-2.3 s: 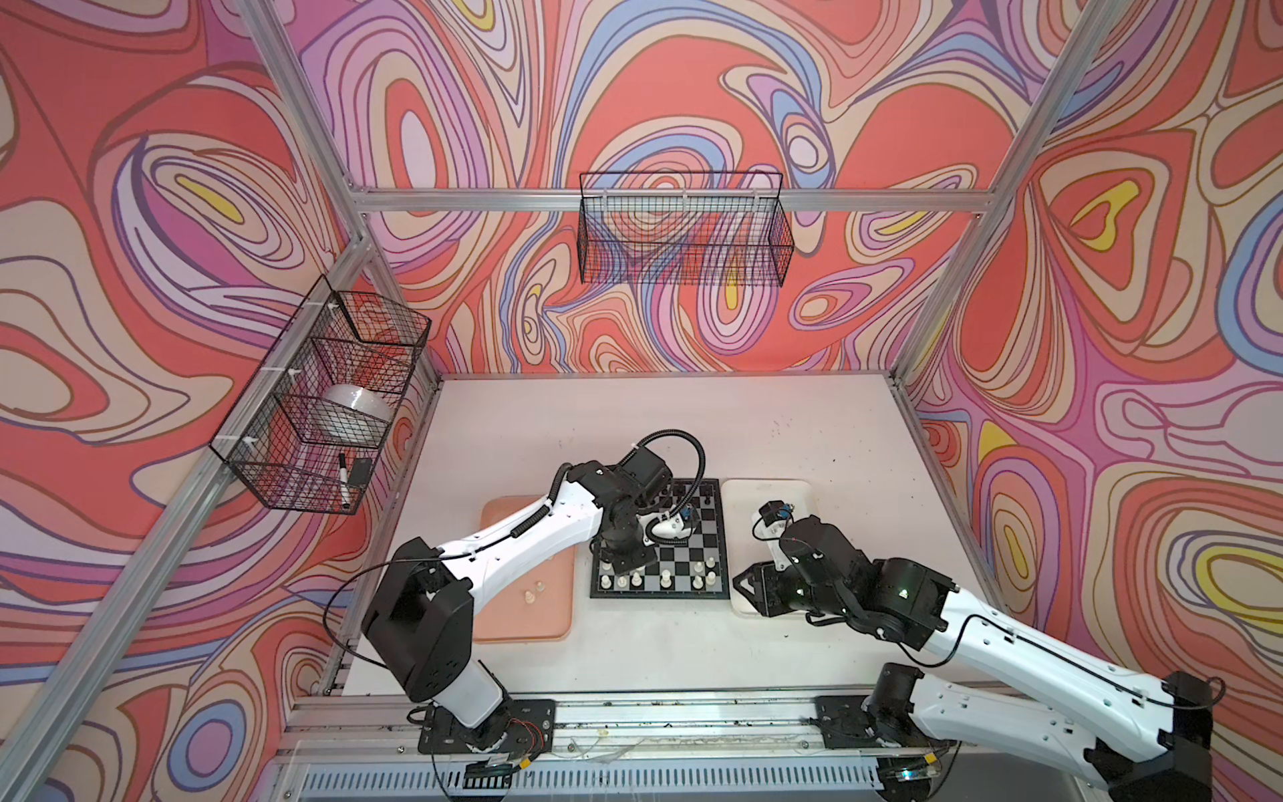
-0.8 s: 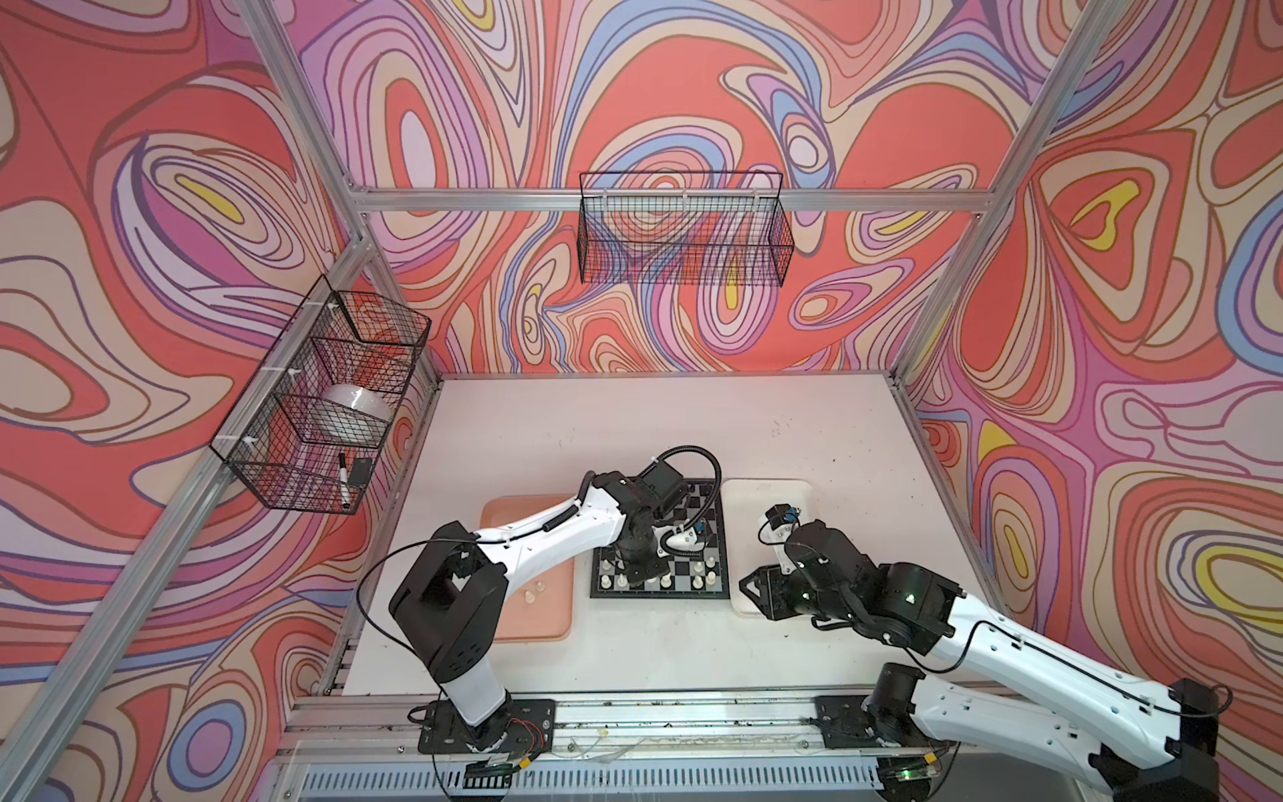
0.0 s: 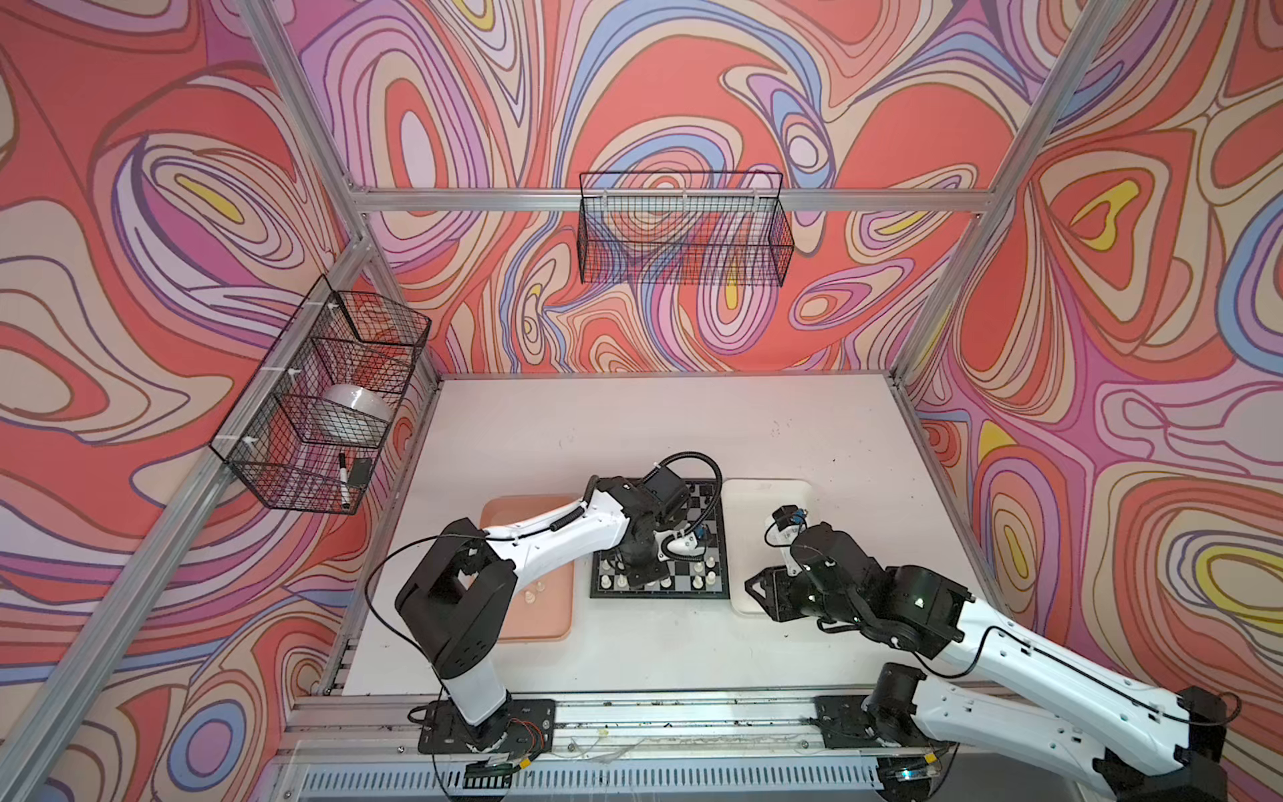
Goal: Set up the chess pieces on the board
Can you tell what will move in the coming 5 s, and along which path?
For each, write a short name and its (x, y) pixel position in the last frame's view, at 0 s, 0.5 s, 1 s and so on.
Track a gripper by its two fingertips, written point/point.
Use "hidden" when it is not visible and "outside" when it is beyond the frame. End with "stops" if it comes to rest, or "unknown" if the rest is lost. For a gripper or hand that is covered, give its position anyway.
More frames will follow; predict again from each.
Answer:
robot's left gripper: (650, 573)/(652, 579) (652, 575)/(654, 582) (649, 569)/(654, 587) (649, 569)/(654, 587) (649, 567)/(655, 590) (649, 565)/(656, 593) (648, 560)/(655, 593) (648, 550)/(656, 584) (558, 525)/(579, 552) (508, 589)/(529, 610) (516, 584)/(533, 602)

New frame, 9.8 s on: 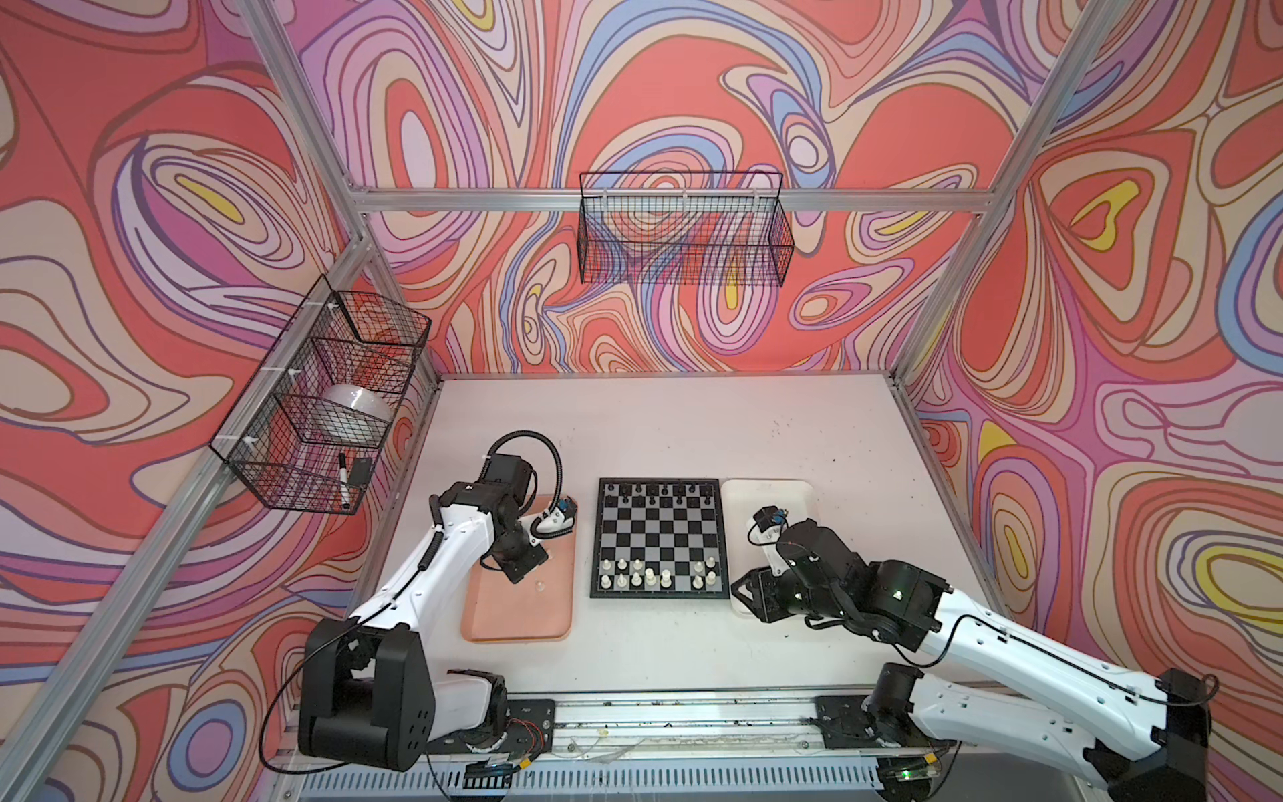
robot's left gripper: (528, 563)/(530, 566) (558, 536)/(560, 539) (632, 527)/(633, 531) (673, 544)/(674, 548) (680, 556)/(681, 560) (683, 567)/(684, 571) (683, 574)/(684, 578) stops
robot's right gripper: (733, 589)/(744, 586) (732, 589)/(744, 586) (743, 587)/(755, 584) (762, 592)/(773, 590) (776, 595)/(788, 594) (794, 596)/(807, 596) stops

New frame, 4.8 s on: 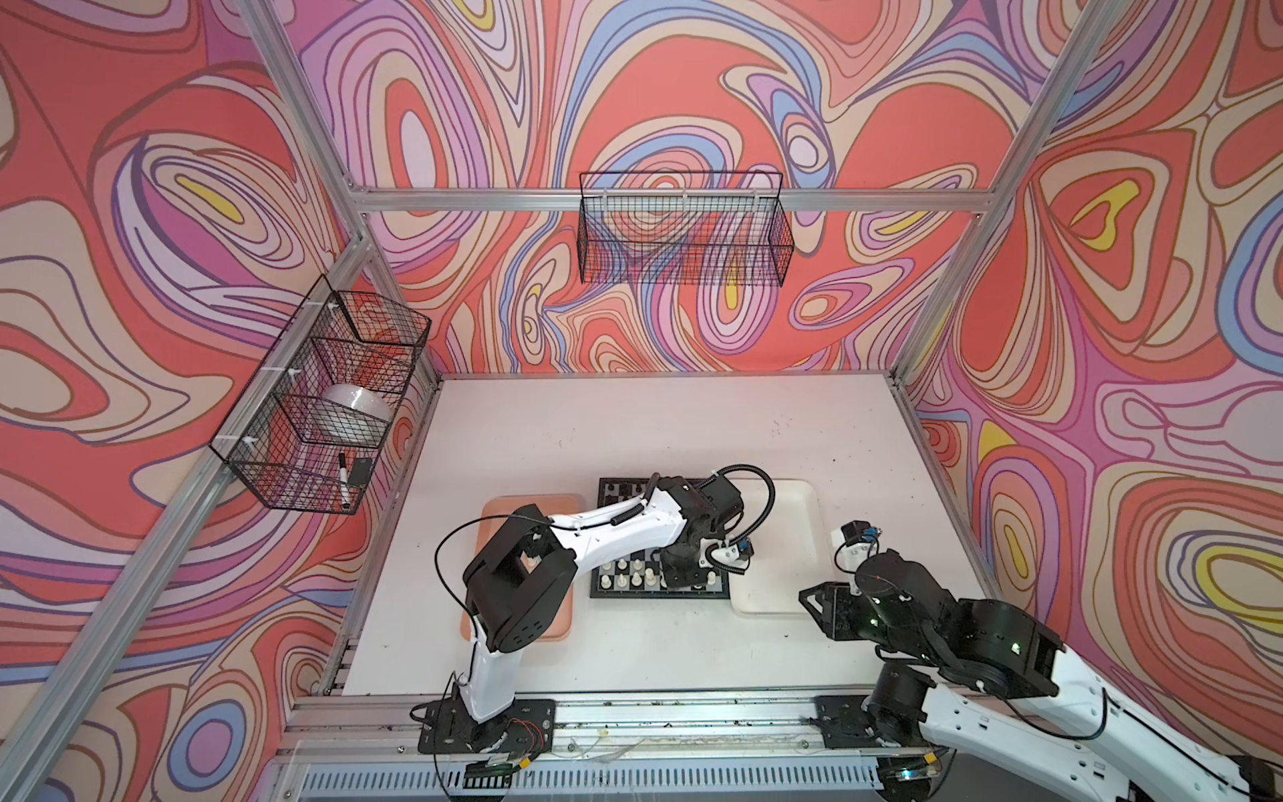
robot's left gripper: (682, 574)/(684, 585) (681, 569)/(685, 589) (682, 566)/(686, 589) (683, 550)/(690, 582) (627, 506)/(644, 537) (548, 527)/(570, 546) (545, 530)/(559, 541) (540, 541)/(556, 554) (542, 543)/(555, 553) stops
robot's right gripper: (801, 596)/(814, 596) (801, 596)/(814, 596) (801, 595)/(815, 596) (796, 591)/(811, 591) (760, 563)/(772, 562) (731, 560)/(744, 557) (731, 564)/(743, 562) (712, 572)/(723, 568) stops

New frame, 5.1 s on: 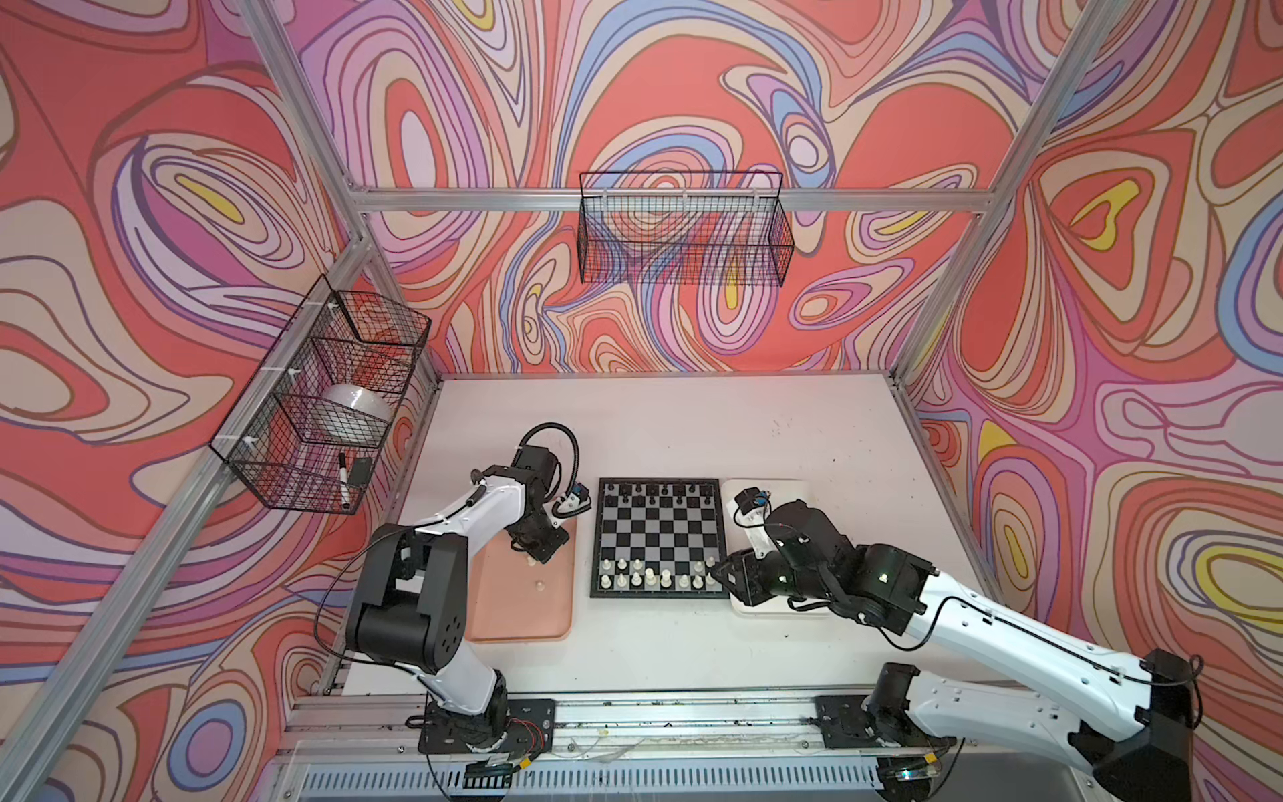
robot's left gripper: (547, 550)/(551, 554) (548, 551)/(550, 553) (554, 535)/(556, 536) (608, 516)/(610, 518) (650, 543)/(651, 545) (657, 551)/(658, 553) (655, 556)/(656, 558) stops

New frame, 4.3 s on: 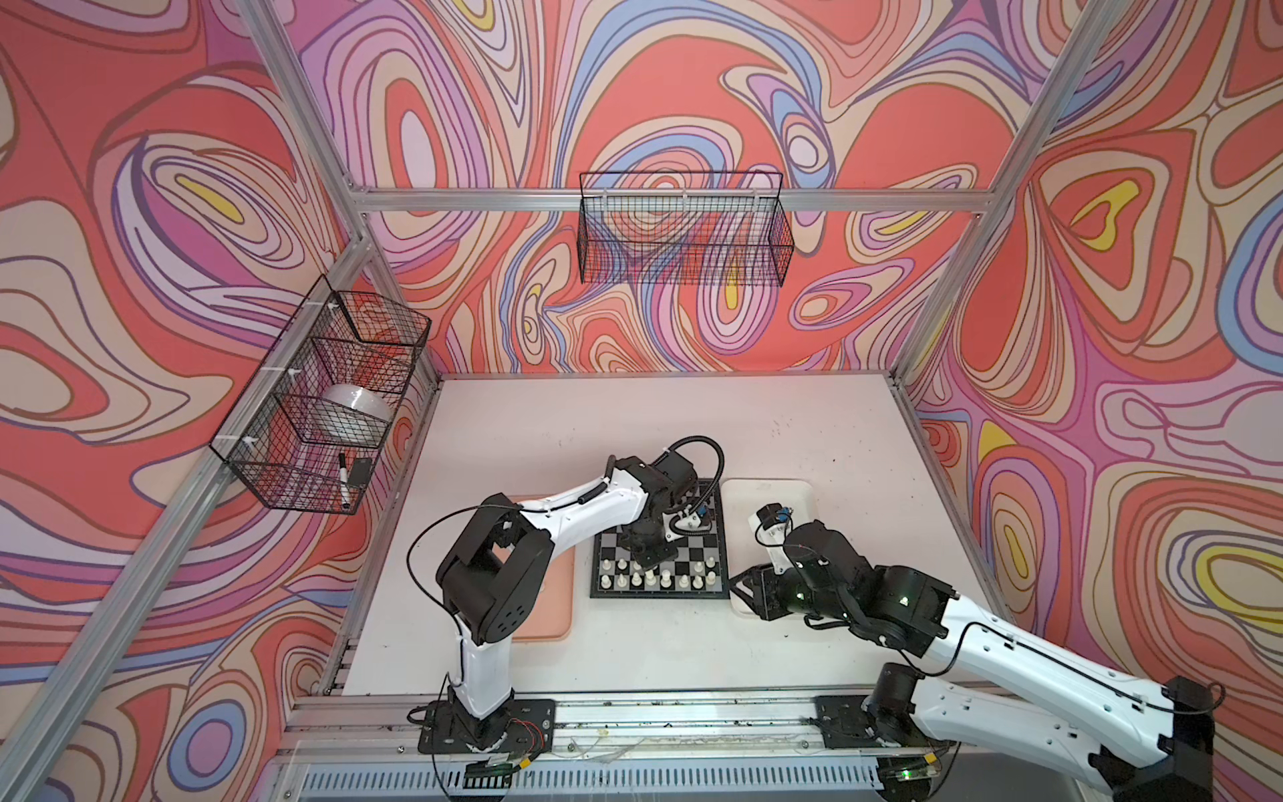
robot's left gripper: (654, 561)/(655, 564) (654, 561)/(657, 566) (653, 560)/(657, 568) (653, 558)/(658, 569) (657, 549)/(662, 559) (658, 545)/(663, 556) (610, 516)/(617, 525) (529, 555)/(538, 561) stops
robot's right gripper: (730, 584)/(741, 581) (730, 584)/(741, 581) (730, 584)/(741, 581) (731, 583)/(742, 580) (732, 584)/(743, 581) (732, 584)/(743, 581) (730, 582)/(741, 579) (711, 583)/(722, 579) (698, 584)/(708, 580) stops

